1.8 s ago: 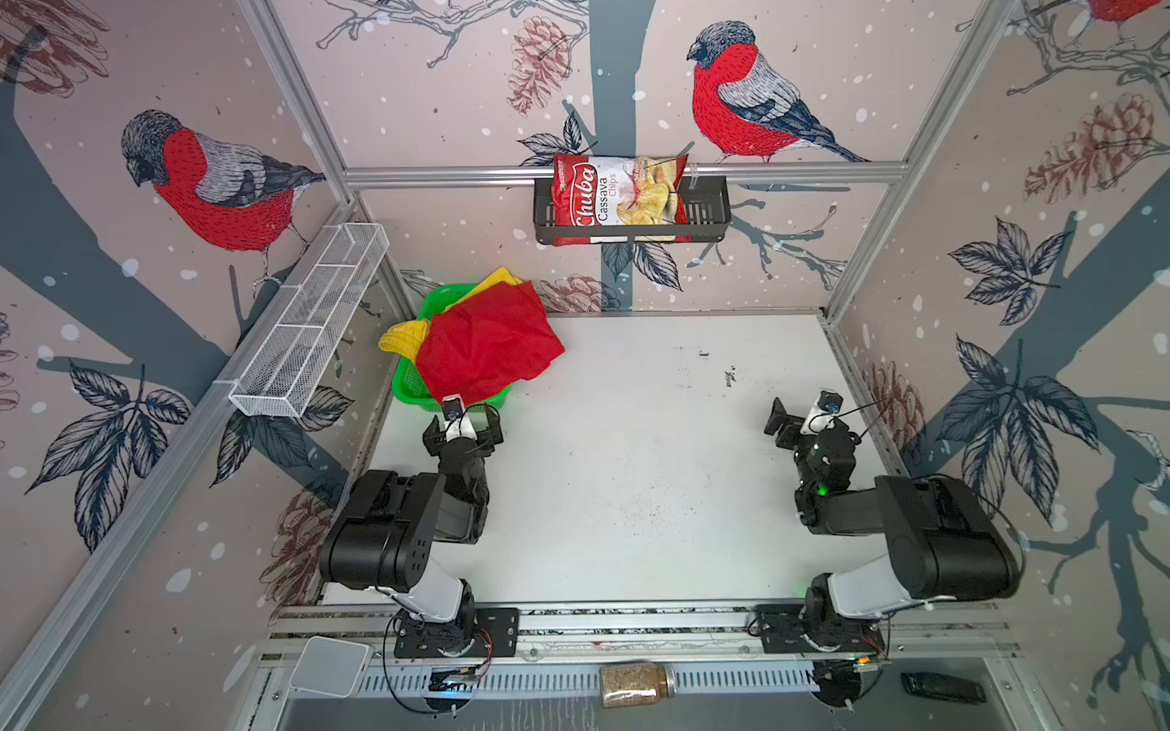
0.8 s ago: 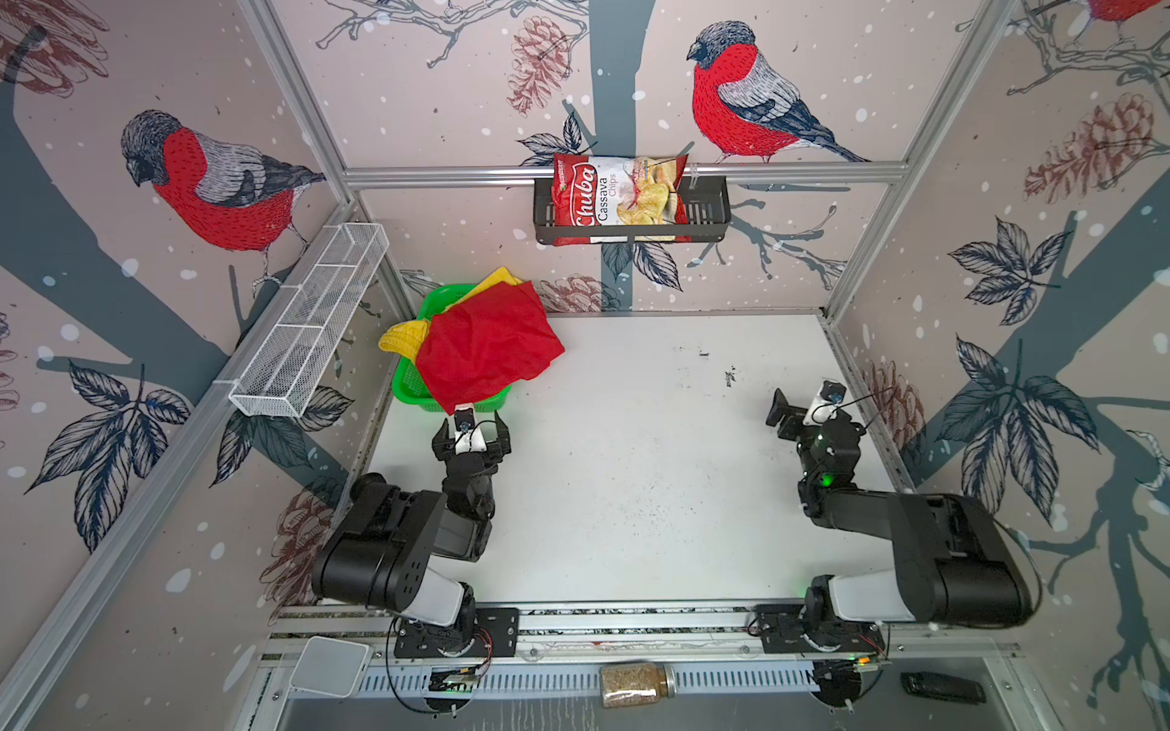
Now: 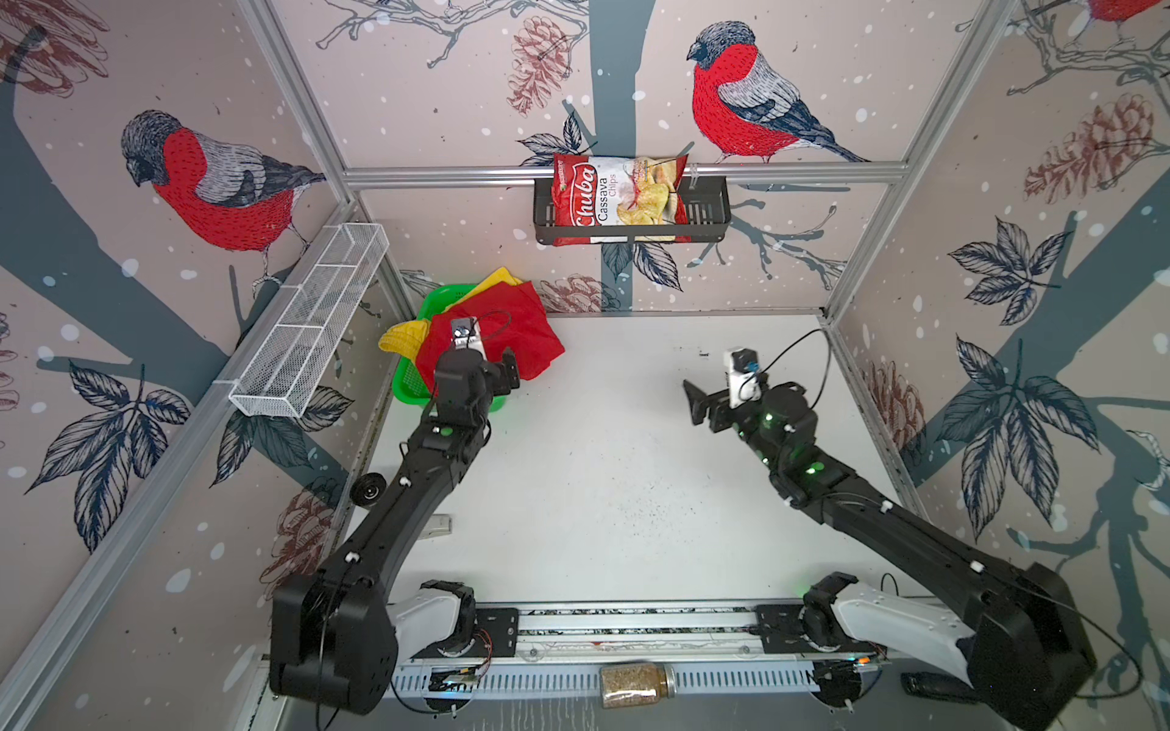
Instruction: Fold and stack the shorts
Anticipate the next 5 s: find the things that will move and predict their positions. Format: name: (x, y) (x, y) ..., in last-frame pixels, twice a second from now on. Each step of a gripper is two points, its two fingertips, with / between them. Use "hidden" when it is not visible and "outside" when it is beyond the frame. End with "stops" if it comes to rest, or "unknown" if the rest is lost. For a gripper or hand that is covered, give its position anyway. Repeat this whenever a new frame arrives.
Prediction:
red shorts: (488, 342) (488, 342) (488, 342) (488, 340) (488, 338) (491, 335) (494, 327) (501, 310) (566, 340) (671, 384) (691, 405)
robot's left gripper: (463, 354)/(506, 348) (442, 353)/(474, 342) (438, 394)/(473, 394) (440, 402)/(472, 414) (436, 401)/(460, 410) (441, 385)/(442, 385) (439, 311)/(440, 311) (456, 205)/(457, 205) (587, 200)/(587, 200) (643, 248)/(655, 254) (567, 358)/(605, 361)
robot's right gripper: (684, 382)/(728, 368) (612, 395)/(651, 384) (602, 407)/(639, 394) (598, 411)/(634, 394) (600, 409)/(638, 393) (600, 406)/(638, 390) (596, 390)/(633, 377) (620, 343)/(655, 338) (658, 323)/(692, 321) (702, 339)/(741, 343) (681, 396)/(723, 392)

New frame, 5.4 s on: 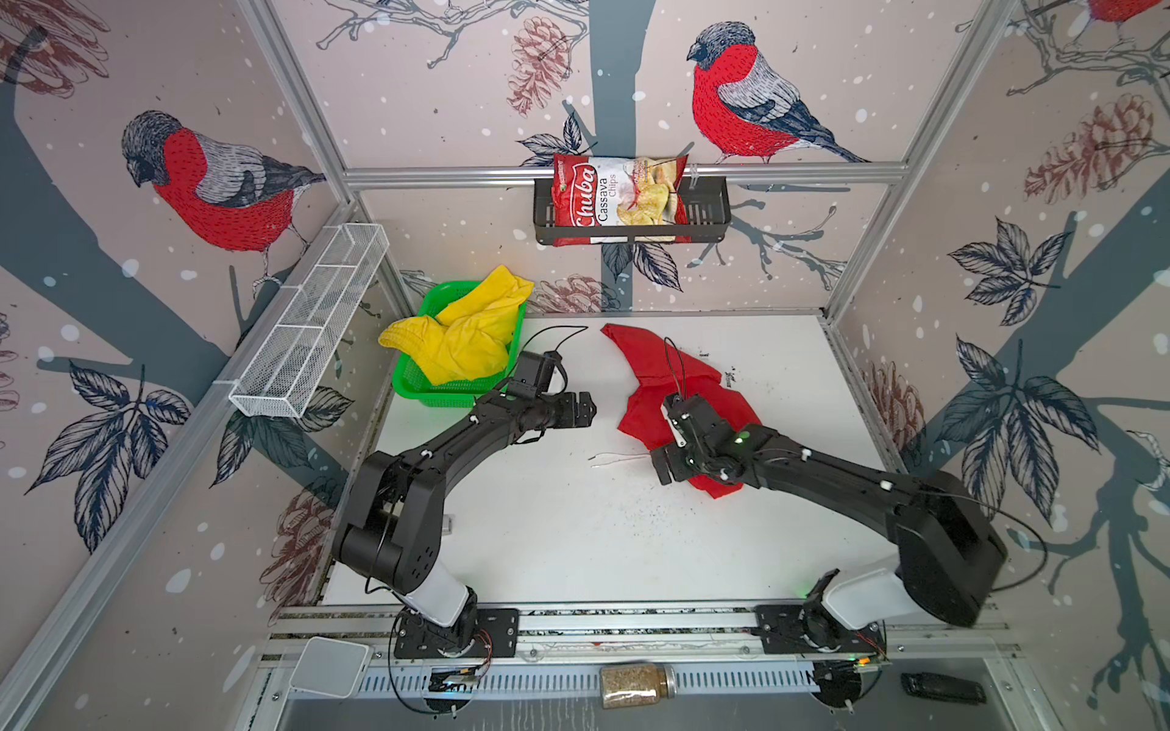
red shorts: (684, 404) (681, 399) (684, 405) (693, 425) (695, 432) (695, 435) (686, 438) (645, 428) (604, 416) (605, 431) (600, 431)
robot's left gripper: (557, 412)/(594, 409) (557, 412)/(594, 408) (555, 403)/(593, 401) (540, 395)/(580, 398) (531, 410)/(572, 410) (524, 429)/(565, 423) (520, 434)/(561, 425) (476, 408)/(519, 392) (471, 413)/(513, 399) (511, 438)/(544, 430) (579, 447)/(602, 458)
robot's right gripper: (655, 461)/(695, 445) (675, 443)/(691, 437) (680, 379)/(681, 379) (747, 330)/(757, 331) (735, 361)/(773, 361) (618, 452)/(660, 438) (630, 478)/(647, 471) (608, 381)/(609, 380) (694, 396)/(713, 402) (670, 445)/(694, 440) (662, 459)/(685, 447)

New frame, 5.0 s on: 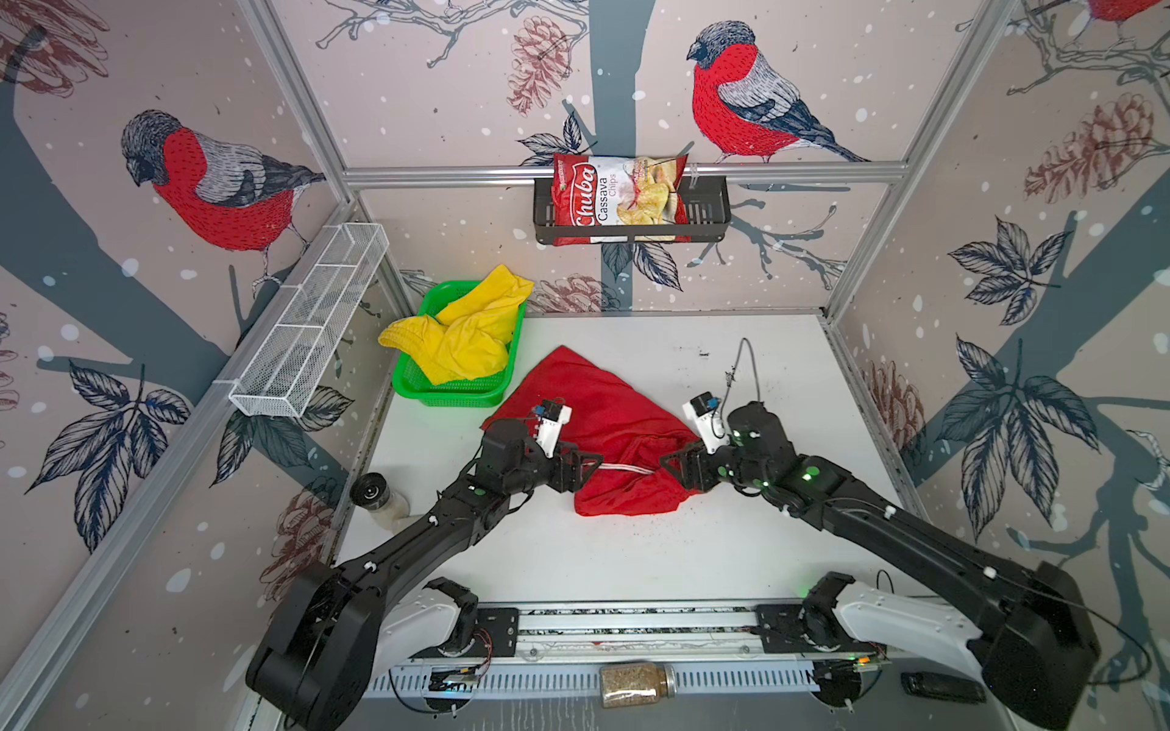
red shorts: (600, 431) (600, 431) (600, 431) (600, 431) (600, 431) (600, 431) (598, 431) (605, 426) (653, 402) (703, 363) (699, 336)
robot's left gripper: (578, 447)/(602, 458) (622, 454)/(637, 485) (651, 482)/(658, 507) (660, 506)/(662, 519) (666, 509)/(668, 520) (670, 509)/(672, 521) (667, 506)/(670, 528) (651, 474)/(662, 500) (623, 425)/(647, 447) (625, 426)/(650, 451) (600, 418)/(629, 438)
robot's right gripper: (662, 459)/(685, 448) (695, 442)/(714, 448) (710, 451)/(725, 468) (697, 492)/(709, 517) (689, 490)/(696, 519) (676, 491)/(683, 518) (677, 501)/(681, 510) (681, 438)/(682, 440) (699, 342)/(699, 343) (710, 261)/(711, 262) (711, 238)/(712, 238)

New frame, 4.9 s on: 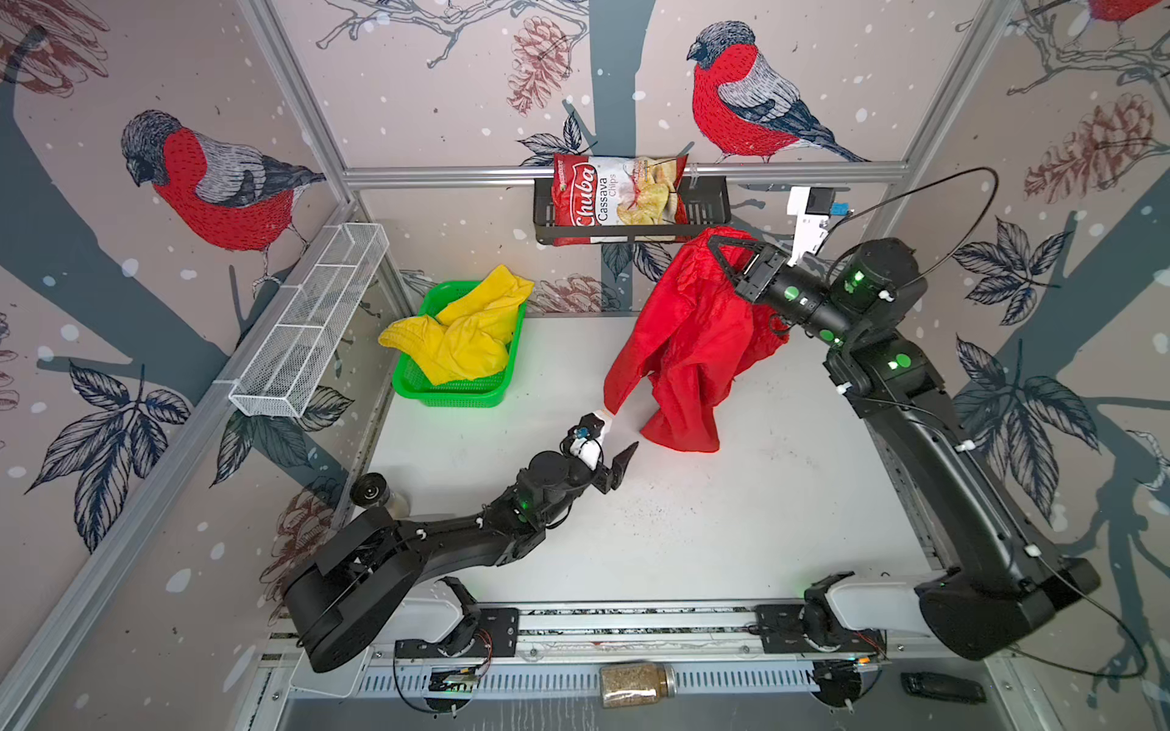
red shorts: (698, 336) (700, 336) (702, 336) (711, 339) (719, 342) (728, 345) (700, 345) (658, 317) (641, 329) (651, 384) (663, 431)
robot's left gripper: (607, 421)/(635, 442) (601, 420)/(628, 440) (622, 412)/(651, 436) (615, 401)/(645, 416) (617, 408)/(619, 408) (562, 373)/(564, 374) (479, 326)/(481, 327) (474, 284)/(476, 285) (460, 302)/(461, 303) (544, 458)/(545, 459) (577, 530)/(576, 543)
robot's right gripper: (710, 239)/(712, 239) (710, 235)/(712, 235) (710, 234)/(711, 235) (706, 233)/(707, 233) (719, 226)/(720, 227) (798, 237)/(799, 238) (816, 247)/(816, 248) (715, 227)/(716, 228) (729, 270)/(729, 271) (747, 412)/(748, 414) (758, 466)/(765, 471)

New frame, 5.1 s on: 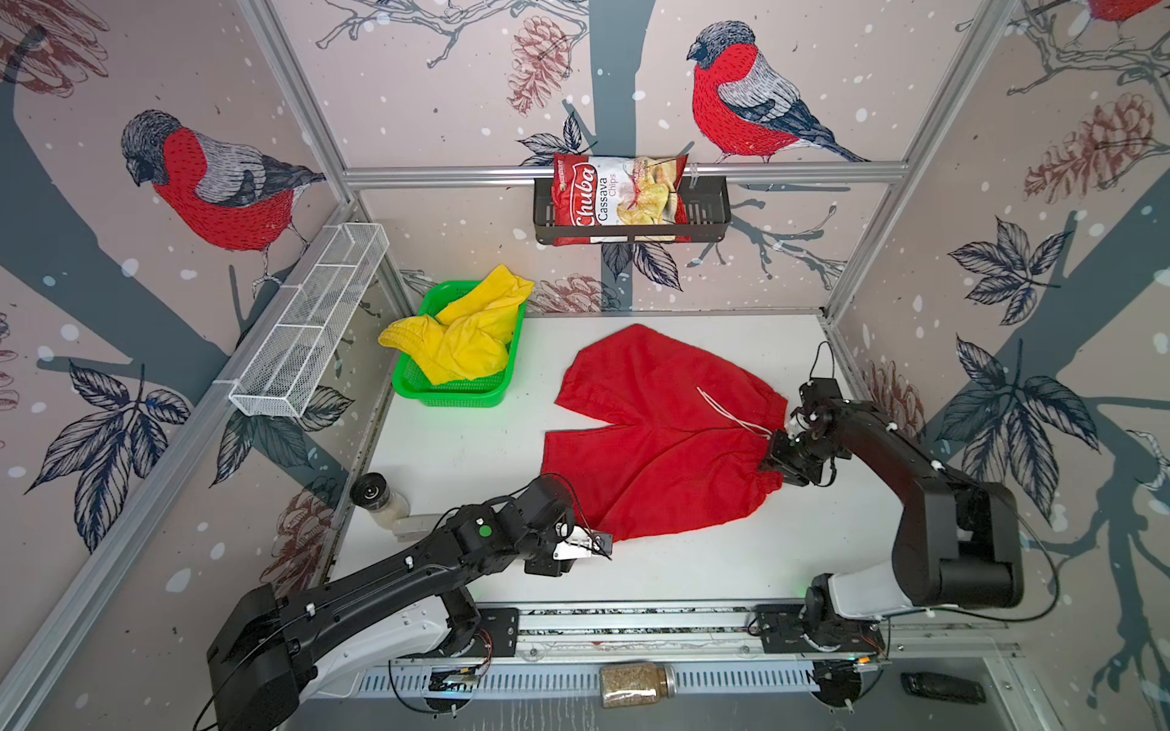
red shorts: (665, 440) (665, 440) (665, 446) (665, 452) (665, 455) stops
robot's left gripper: (577, 528)/(575, 556) (583, 487)/(596, 520) (585, 460)/(598, 464) (571, 441)/(580, 441) (558, 417)/(571, 415) (568, 445)/(575, 443) (567, 421)/(575, 418) (578, 446)/(582, 445) (573, 412)/(580, 410) (597, 387)/(601, 386) (570, 411)/(573, 411)
robot's right gripper: (758, 467)/(774, 477) (750, 442)/(772, 453) (729, 481)/(749, 492) (751, 485)/(777, 496) (660, 467)/(681, 472) (650, 504)/(670, 508) (694, 453)/(712, 465) (724, 482)/(743, 498) (716, 417)/(737, 430) (665, 362)/(681, 368) (682, 362)/(697, 369)

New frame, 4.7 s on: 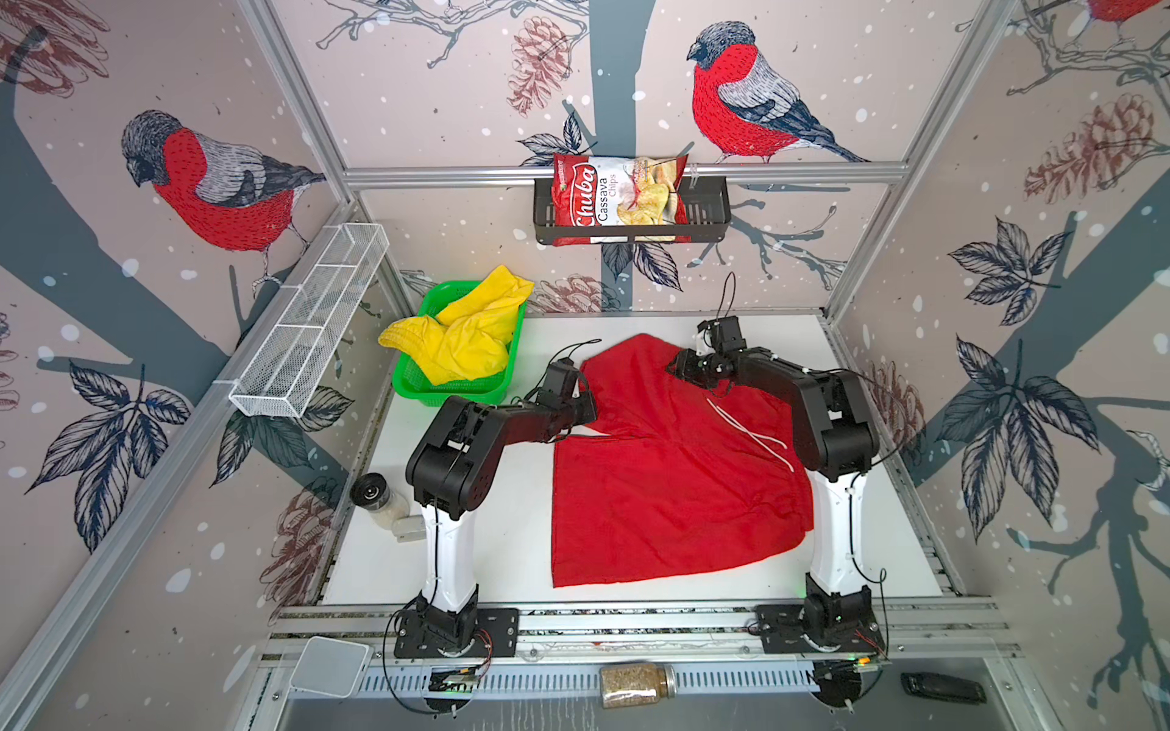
robot's left gripper: (590, 406)/(594, 405) (558, 417)/(563, 416) (582, 375)/(593, 373) (586, 404)/(592, 403) (579, 425)/(589, 423) (577, 360)/(593, 355) (583, 371)/(603, 364) (599, 369)/(616, 362) (638, 367)/(651, 366) (623, 365)/(639, 365) (617, 358)/(636, 358)
robot's right gripper: (666, 368)/(682, 374) (684, 359)/(699, 367) (666, 353)/(684, 358) (715, 436)/(733, 448) (742, 403)/(759, 416) (667, 376)/(686, 380) (627, 383)/(644, 386) (626, 385)/(641, 389) (656, 384)/(671, 392) (659, 369)/(673, 378) (646, 367)/(655, 373)

